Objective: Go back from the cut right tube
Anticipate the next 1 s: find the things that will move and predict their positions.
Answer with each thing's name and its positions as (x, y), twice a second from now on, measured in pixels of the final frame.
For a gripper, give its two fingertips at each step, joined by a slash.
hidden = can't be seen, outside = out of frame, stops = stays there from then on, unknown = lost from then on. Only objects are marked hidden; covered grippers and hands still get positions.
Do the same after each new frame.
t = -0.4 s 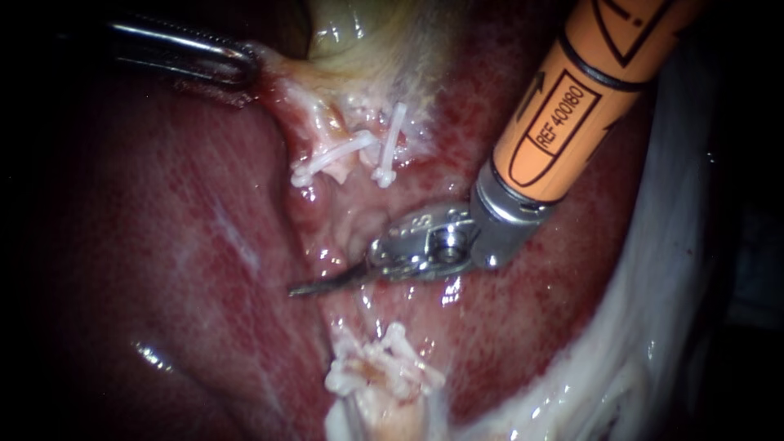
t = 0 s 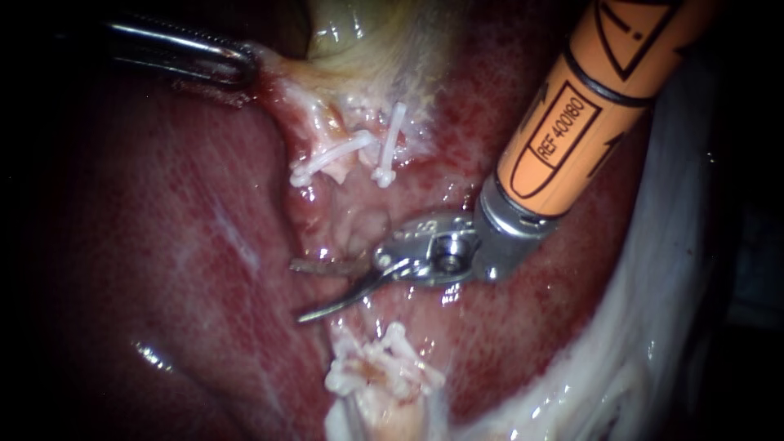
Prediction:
right gripper (curved scissors): (290, 263)/(298, 320) (353, 261)/(366, 322) (486, 216)/(495, 289)

